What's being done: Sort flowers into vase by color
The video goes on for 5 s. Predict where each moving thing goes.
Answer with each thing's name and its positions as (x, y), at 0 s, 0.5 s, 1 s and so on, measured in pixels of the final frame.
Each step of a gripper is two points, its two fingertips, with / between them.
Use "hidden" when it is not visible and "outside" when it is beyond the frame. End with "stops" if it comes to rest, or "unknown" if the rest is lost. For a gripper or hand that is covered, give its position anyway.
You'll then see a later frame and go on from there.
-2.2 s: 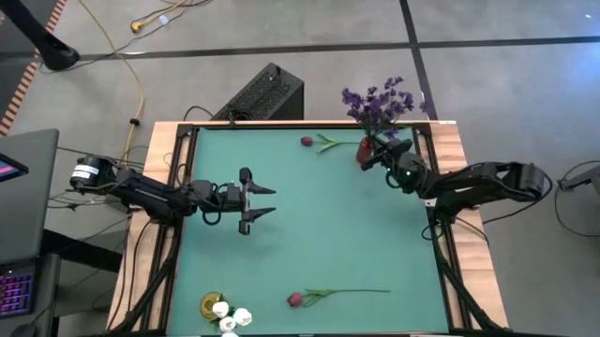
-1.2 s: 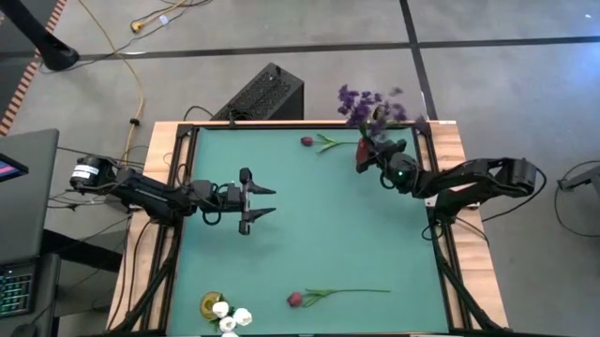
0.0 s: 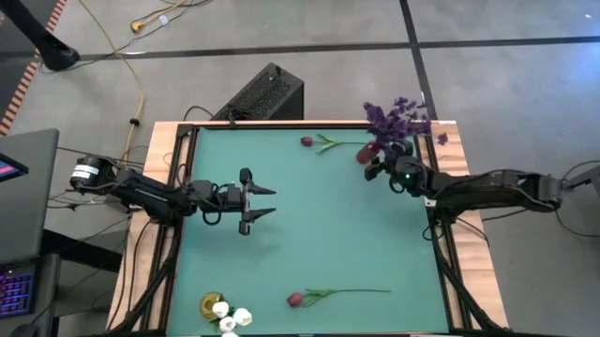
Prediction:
purple flowers: (396, 124) (389, 120) (381, 116) (378, 116) stops
robot's right gripper: (367, 150)/(377, 144) (361, 148)/(371, 142) (359, 145)/(369, 139) (359, 146)/(369, 140) (362, 151)/(371, 144) (363, 152)/(372, 145) (361, 180)/(368, 172) (353, 244)/(354, 233) (340, 297)/(340, 286) (336, 300)/(337, 290) (335, 297)/(336, 288)

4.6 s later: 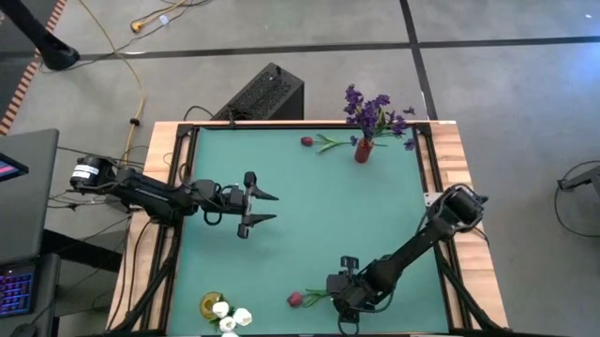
red tulip: (331, 296) (331, 297) (345, 256) (362, 206) (388, 170) (410, 142) (434, 119) (436, 114) (426, 100) (433, 88) (425, 91)
robot's left gripper: (279, 200)/(277, 215) (279, 200)/(277, 215) (279, 200)/(277, 215) (279, 201)/(277, 216) (279, 201)/(277, 216) (279, 201)/(277, 216) (279, 199)/(278, 214) (279, 191)/(279, 206) (280, 191)/(280, 206) (281, 194)/(279, 209) (290, 195)/(289, 210)
robot's right gripper: (336, 299)/(336, 289) (336, 297)/(337, 290) (333, 277)/(333, 277) (360, 215)/(360, 215) (389, 176)/(389, 176) (413, 147)/(413, 147) (435, 124)/(435, 124) (437, 124)/(437, 124) (423, 109)/(423, 109) (432, 92)/(432, 92) (423, 96)/(423, 96)

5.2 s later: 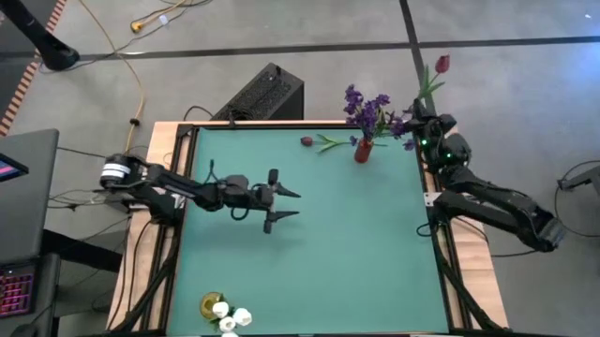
red tulip: (421, 94) (406, 95) (402, 98) (396, 101) (394, 102) (396, 102) (395, 103) (390, 105) (385, 107) (382, 109) (377, 112)
robot's left gripper: (300, 197)/(299, 211) (323, 169)/(325, 182) (344, 154)/(347, 164) (346, 147)/(350, 158) stops
robot's right gripper: (416, 100)/(416, 100) (402, 99)/(402, 99) (397, 101)/(397, 101) (394, 103)/(394, 103) (395, 102)/(395, 102) (398, 101)/(398, 101) (392, 105)/(392, 105) (389, 105)/(389, 105) (385, 108)/(385, 108) (382, 111)/(382, 111) (379, 115)/(379, 115)

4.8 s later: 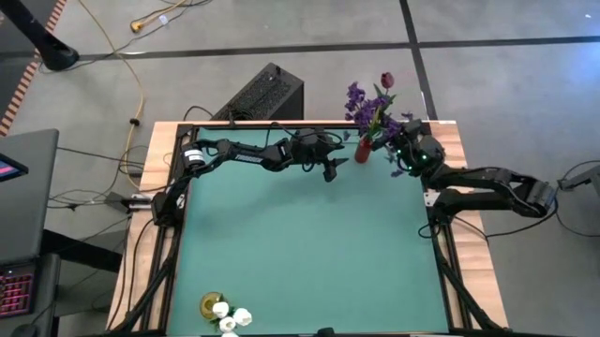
purple flowers: (375, 118) (375, 118) (375, 118) (375, 119) (375, 119) (374, 120) (372, 121) (375, 125) (376, 132) (375, 137) (369, 125)
red tulip: (379, 110) (376, 114) (374, 116) (373, 118) (372, 120) (374, 120) (377, 118) (381, 123) (383, 127) (383, 131) (379, 130)
robot's right gripper: (380, 113)/(380, 113) (378, 117)/(378, 117) (376, 122)/(376, 122) (374, 124)/(375, 124) (371, 128)/(373, 127) (371, 127)/(374, 126) (371, 127)/(378, 123) (372, 128)/(383, 122) (375, 130)/(386, 124) (374, 126)/(384, 120) (368, 127)/(378, 121)

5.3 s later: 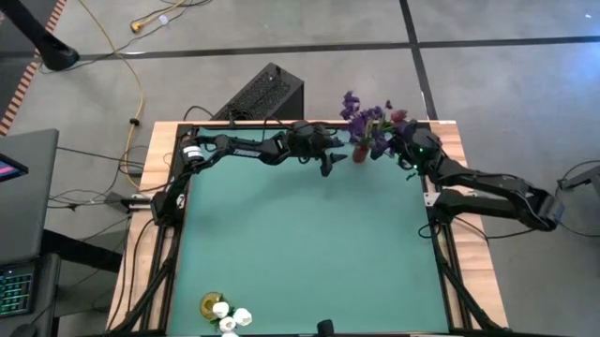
red vase: (360, 152) (360, 152) (360, 153) (360, 153) (361, 153) (363, 154) (362, 153) (360, 151) (357, 157) (356, 166) (356, 172)
purple flowers: (369, 125) (369, 127) (369, 129) (369, 129) (371, 128) (374, 130) (373, 129) (374, 127) (377, 129) (379, 134) (379, 136)
robot's left gripper: (344, 145)/(347, 156) (345, 144)/(348, 155) (351, 140)/(353, 153) (350, 133)/(355, 153) (364, 135)/(370, 155) (365, 134)/(372, 153) (365, 138)/(370, 151) (367, 146)/(370, 157) (362, 148)/(364, 160) (362, 160)/(361, 172) (366, 164)/(364, 175)
robot's right gripper: (369, 127)/(379, 120) (372, 124)/(383, 117) (372, 124)/(383, 117) (372, 123)/(383, 117) (372, 123)/(383, 117) (371, 125)/(381, 118) (371, 125)/(381, 118) (370, 132)/(380, 124) (375, 129)/(385, 121) (374, 145)/(382, 134) (374, 141)/(384, 133)

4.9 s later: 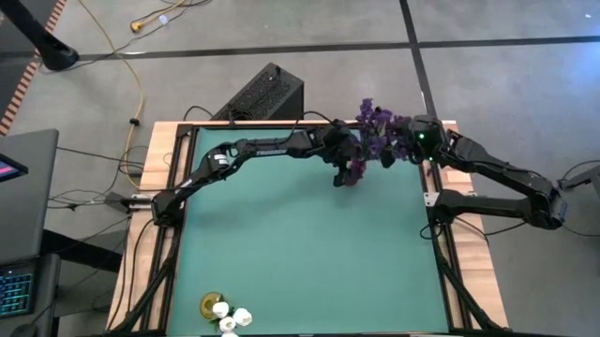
red tulip: (388, 136) (388, 136) (387, 137) (386, 137) (386, 138) (386, 137) (387, 138) (384, 142) (382, 147) stops
robot's left gripper: (364, 164)/(362, 176) (367, 162)/(366, 174) (368, 162)/(367, 174) (368, 162)/(367, 174) (368, 161)/(367, 173) (368, 153)/(368, 166) (367, 149)/(368, 162) (364, 158)/(363, 170) (364, 172)/(360, 184) stops
robot's right gripper: (374, 141)/(384, 132) (376, 140)/(386, 132) (378, 141)/(382, 137) (376, 145)/(385, 138) (370, 146)/(386, 136) (374, 135)/(391, 133) (378, 126)/(393, 127) (379, 145)/(394, 132) (380, 153)/(390, 133) (379, 150)/(386, 129) (384, 131)/(401, 114)

